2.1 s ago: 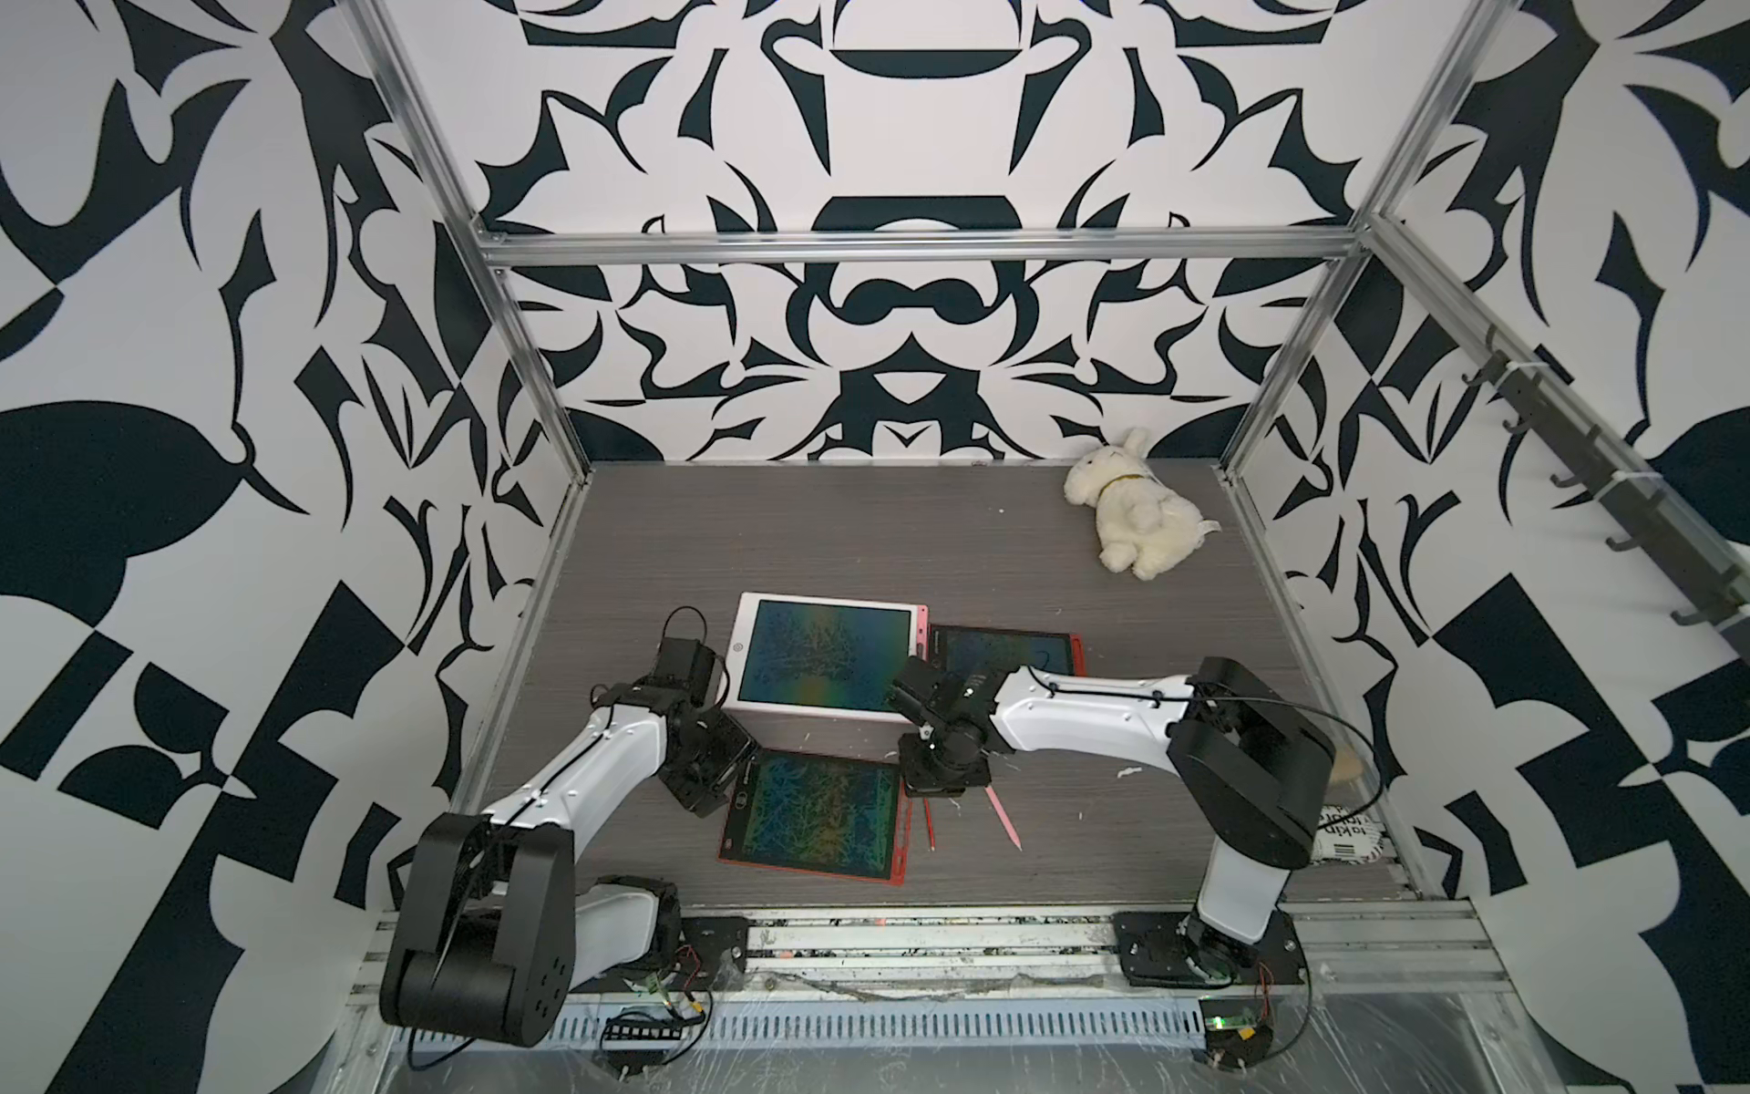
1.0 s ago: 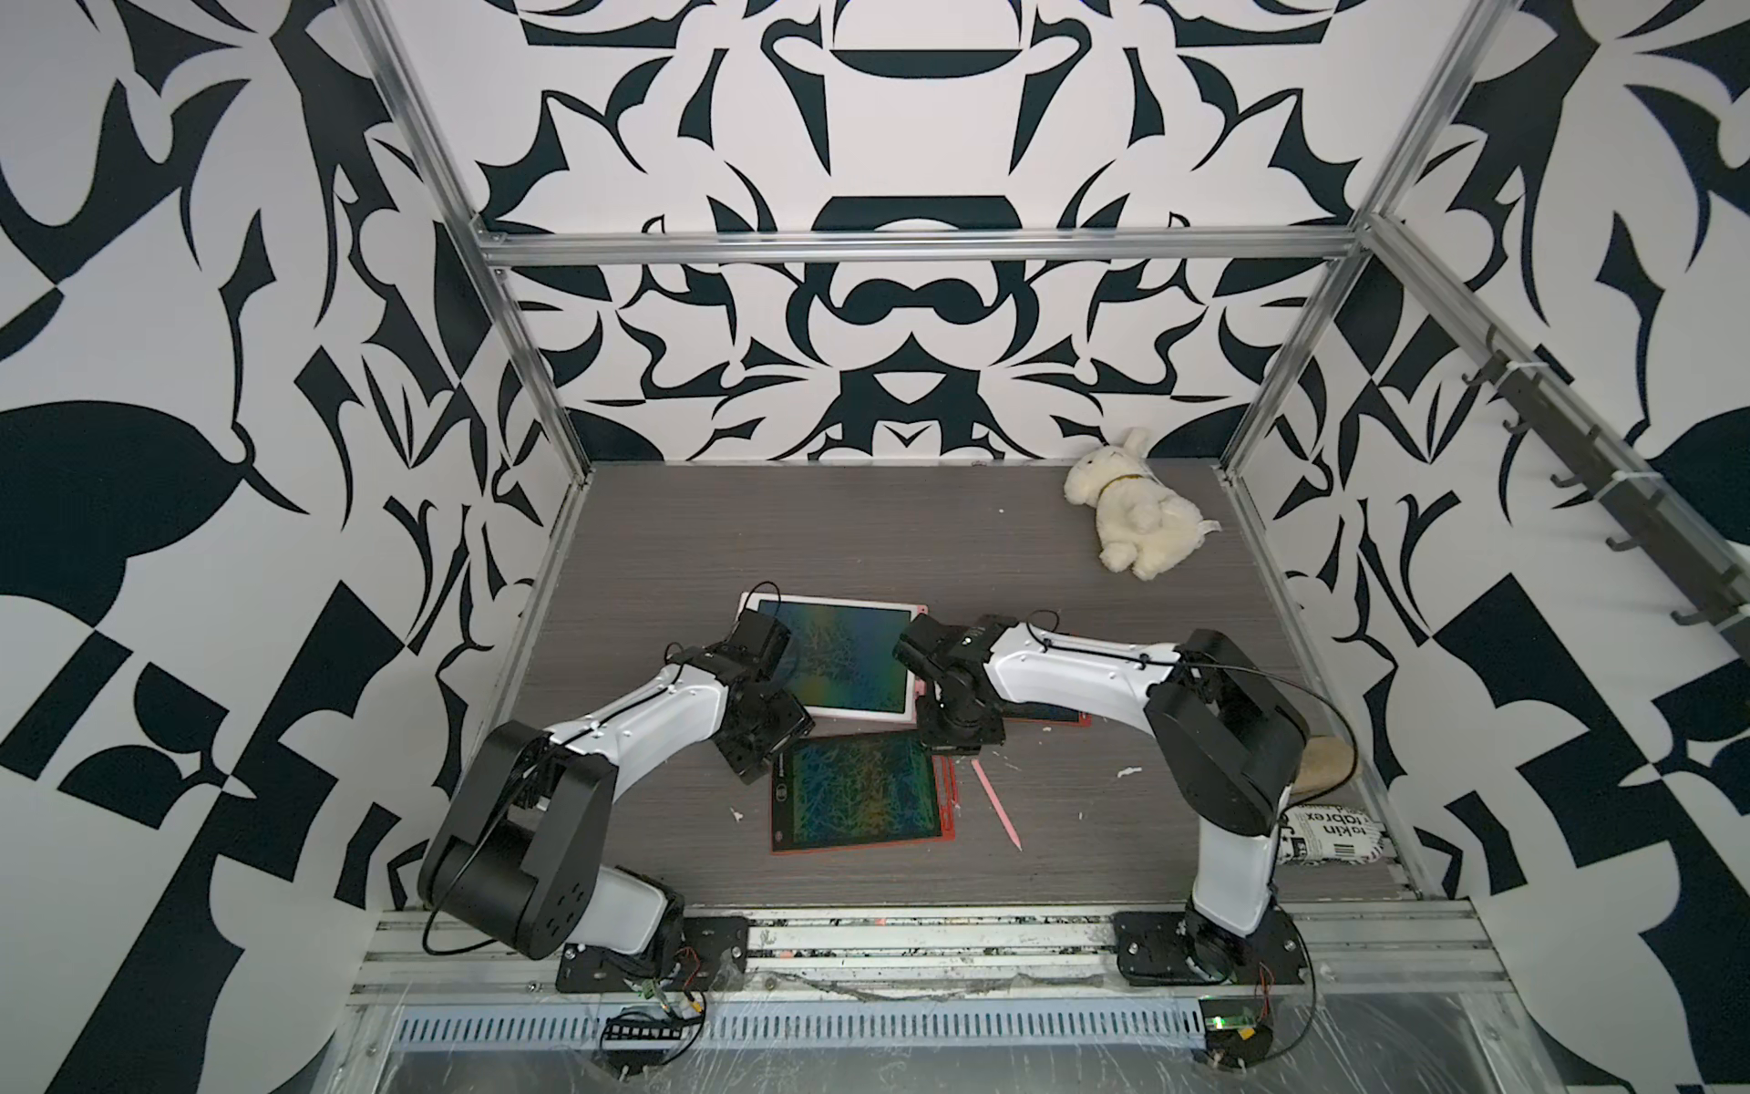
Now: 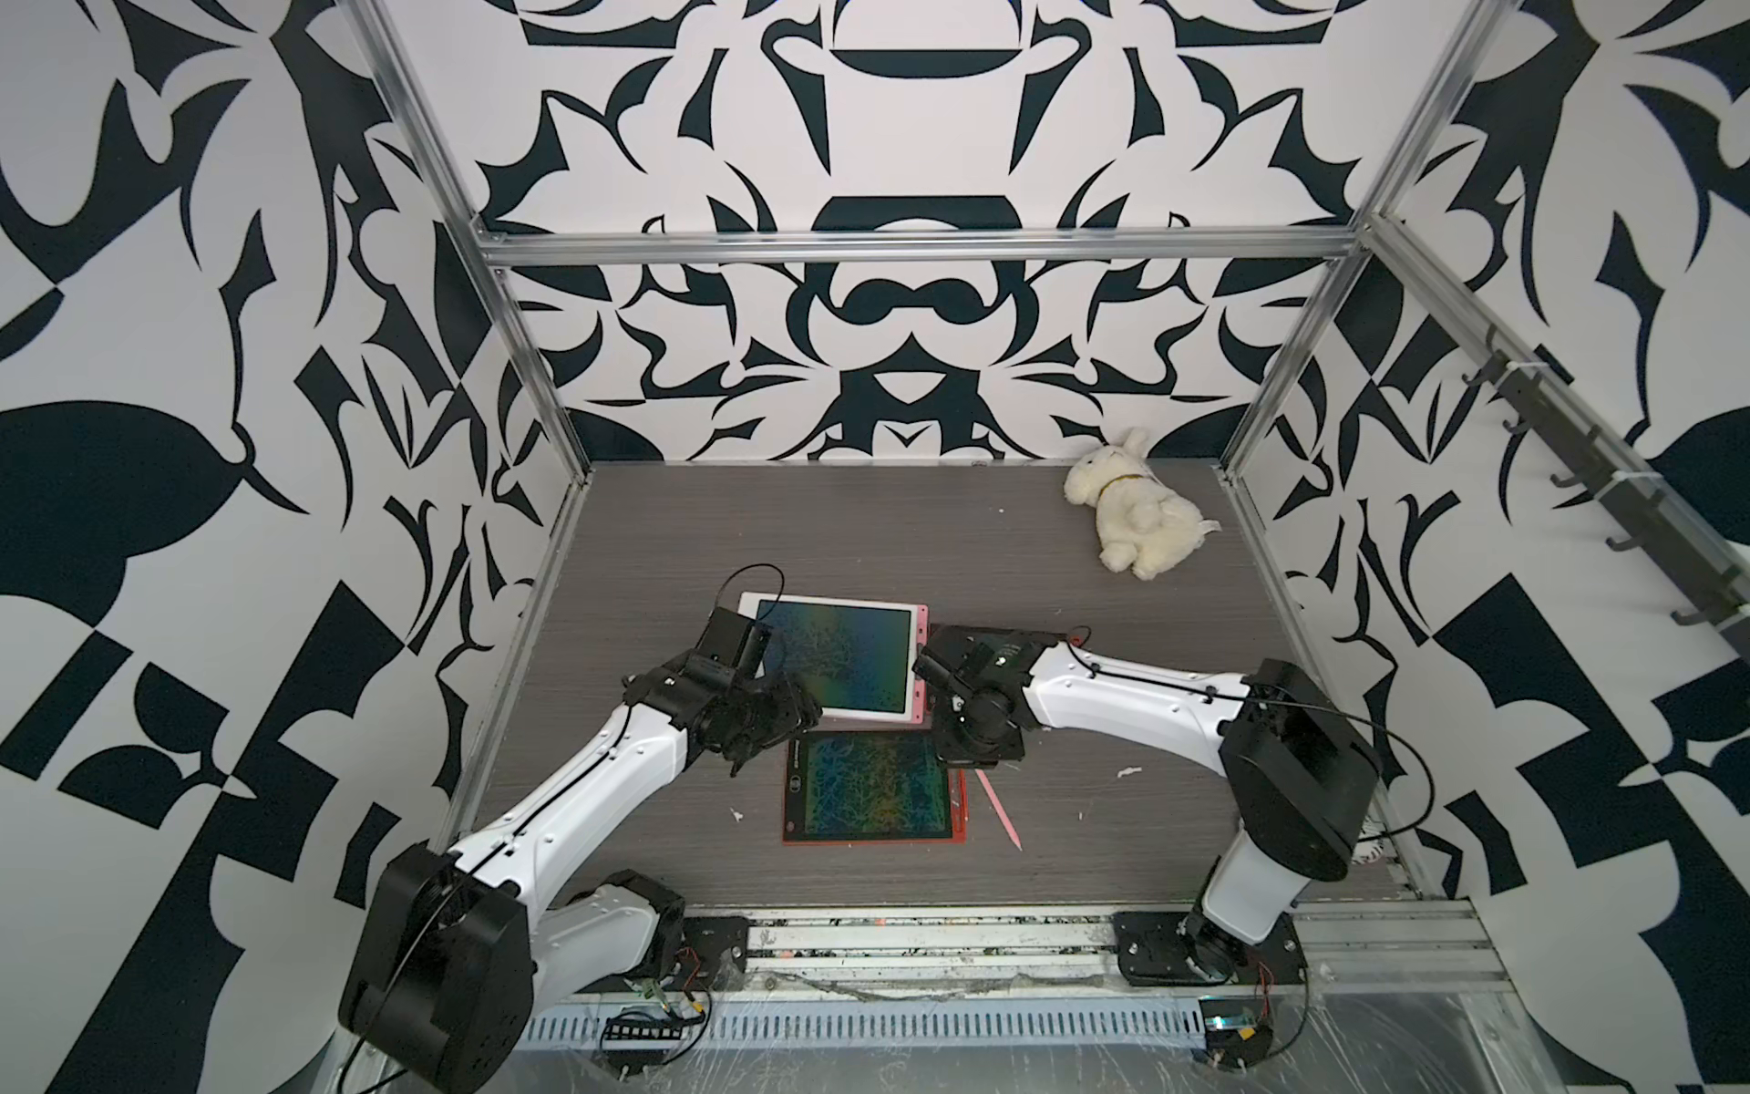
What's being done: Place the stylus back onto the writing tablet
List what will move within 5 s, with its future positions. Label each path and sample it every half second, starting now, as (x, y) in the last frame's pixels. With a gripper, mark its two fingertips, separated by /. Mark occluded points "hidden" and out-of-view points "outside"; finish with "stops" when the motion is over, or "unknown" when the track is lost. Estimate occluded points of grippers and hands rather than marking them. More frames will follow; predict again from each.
robot's left gripper: (776, 732)/(819, 711) (784, 730)/(827, 710) (765, 742)/(827, 712) (775, 738)/(818, 717) (780, 736)/(822, 715) (779, 741)/(821, 720) (778, 742)/(819, 723) (773, 726)/(820, 708) (762, 720)/(817, 703) (751, 714)/(806, 697) (732, 706)/(786, 686)
robot's right gripper: (956, 758)/(957, 758) (954, 765)/(956, 765) (945, 765)/(964, 765) (949, 753)/(950, 753) (949, 761)/(949, 761) (952, 763)/(952, 763) (955, 757)/(955, 757) (971, 744)/(993, 742) (989, 791)/(1012, 788) (996, 794)/(997, 794) (994, 785)/(996, 785)

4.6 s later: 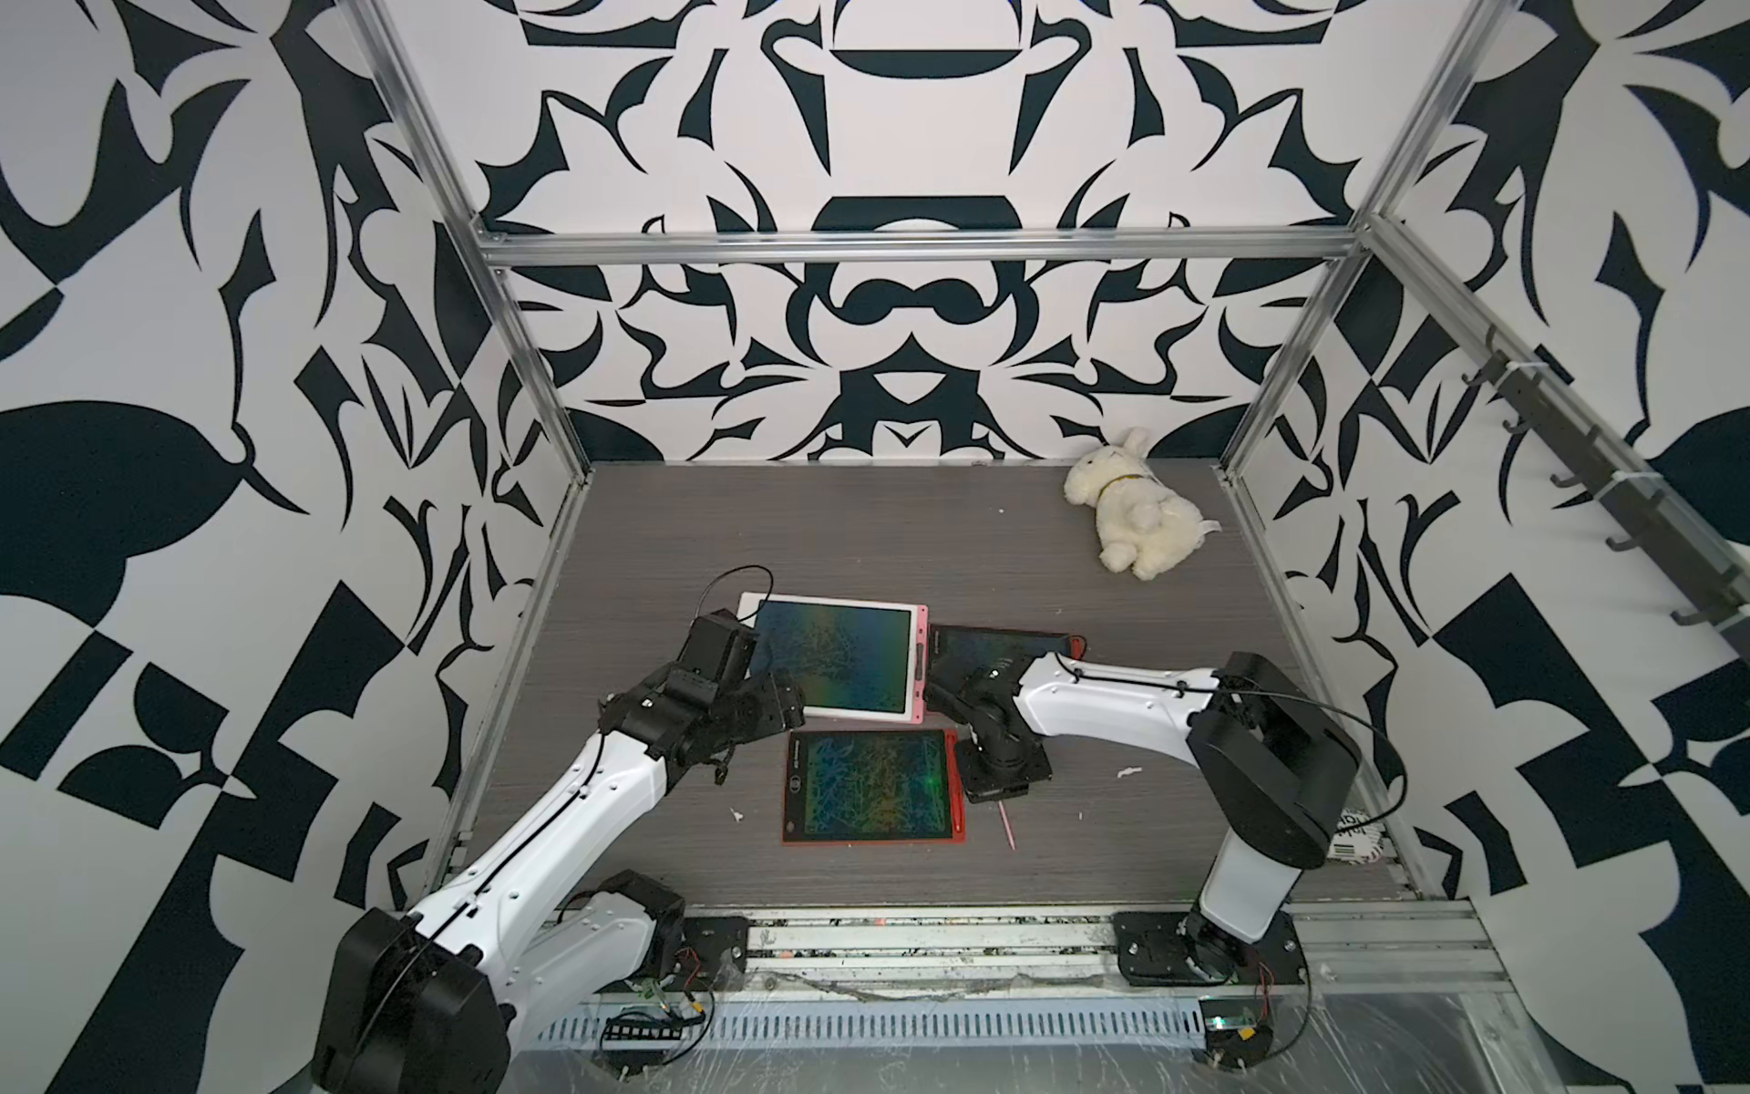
pink stylus: (1001, 804) (998, 786) (956, 712) (923, 657) stops
robot's left gripper: (746, 714)/(801, 697) (730, 704)/(784, 684) (703, 624)/(750, 598) (724, 625)/(764, 603) stops
robot's right gripper: (996, 793)/(997, 793) (993, 782)/(995, 782) (953, 664)/(954, 664) (917, 642)/(918, 642) (917, 646)/(918, 647) (917, 647)/(918, 647) (913, 647)/(924, 649) (913, 638)/(917, 639) (909, 632)/(910, 632) (910, 630)/(910, 630) (903, 607)/(904, 608)

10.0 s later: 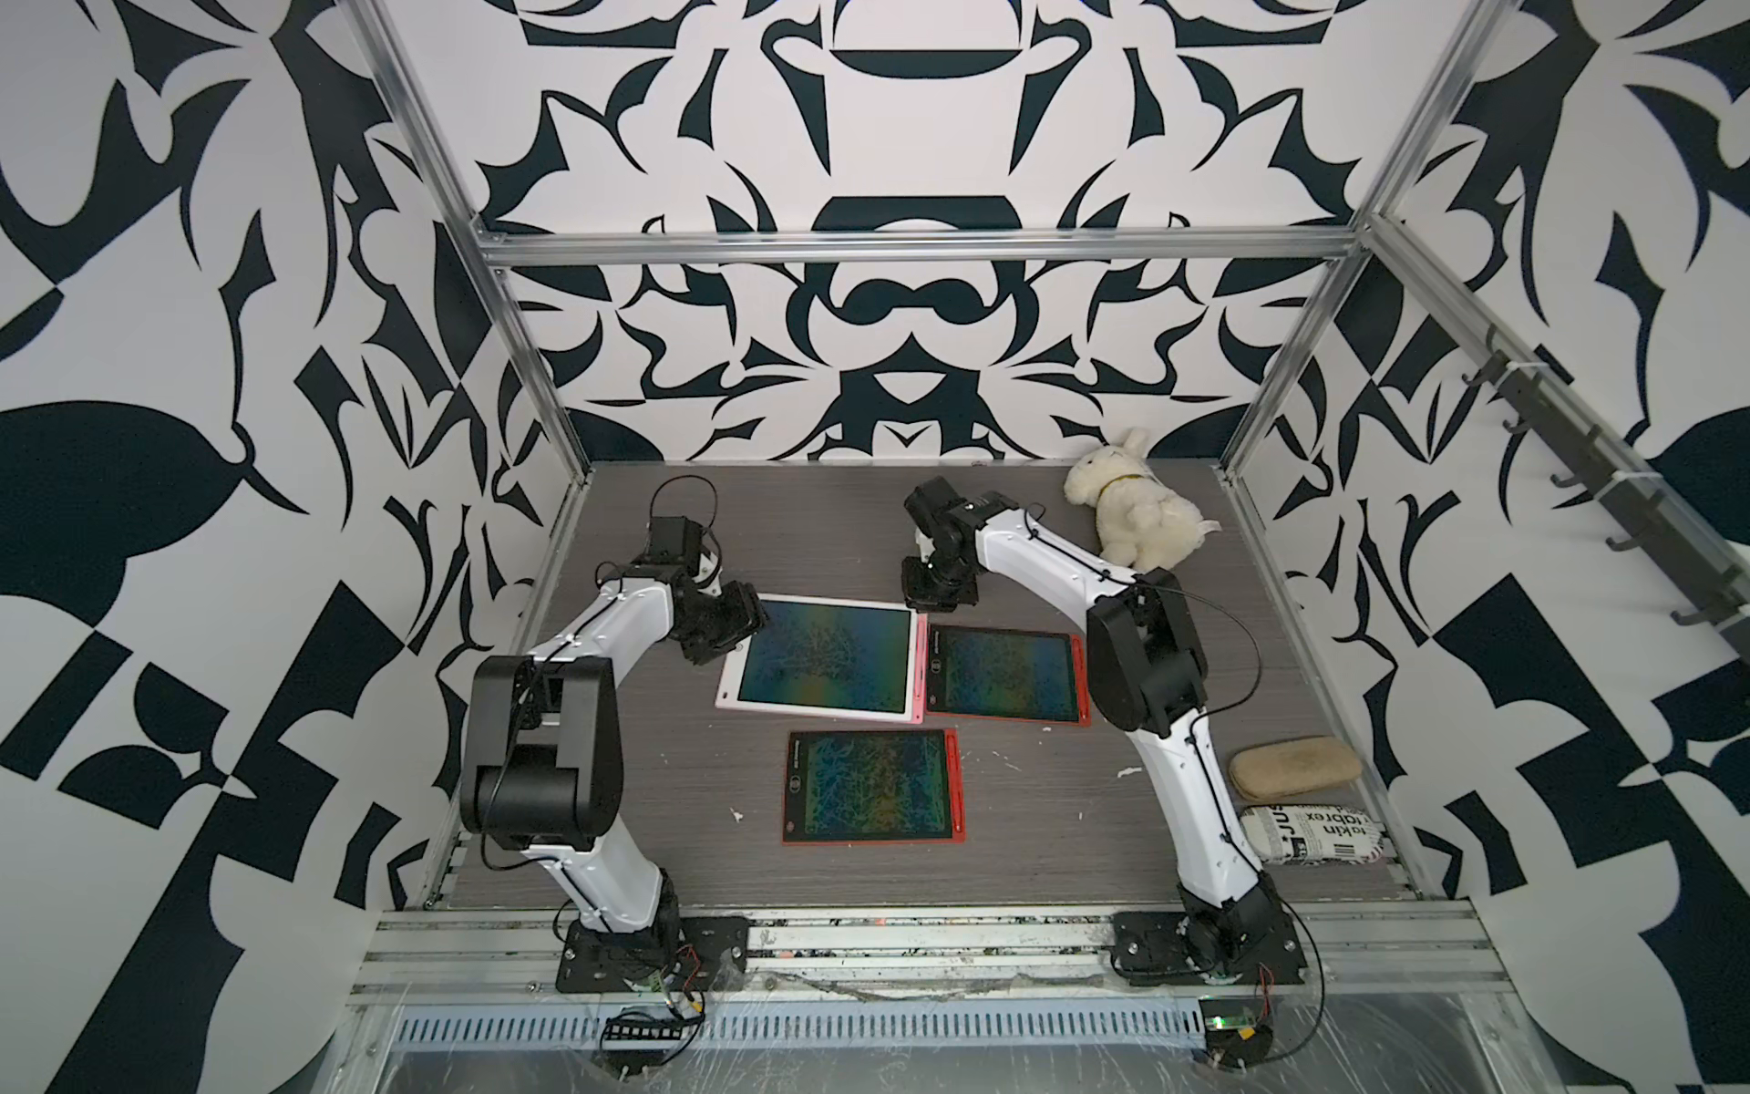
robot's left gripper: (733, 643)/(770, 622) (734, 643)/(770, 622) (733, 643)/(770, 622) (733, 643)/(770, 622) (733, 641)/(770, 620) (731, 641)/(768, 620) (731, 641)/(768, 621) (730, 638)/(767, 617) (651, 554)/(721, 534) (535, 575)/(607, 530) (556, 628)/(619, 583)
robot's right gripper: (913, 604)/(917, 604) (911, 600)/(915, 600) (914, 616)/(918, 616) (914, 633)/(918, 633) (914, 638)/(916, 638) (911, 643)/(914, 643) (913, 644)/(916, 644) (915, 648)/(917, 648) (992, 582)/(996, 581) (1127, 593)/(1205, 597) (1118, 635)/(1187, 641)

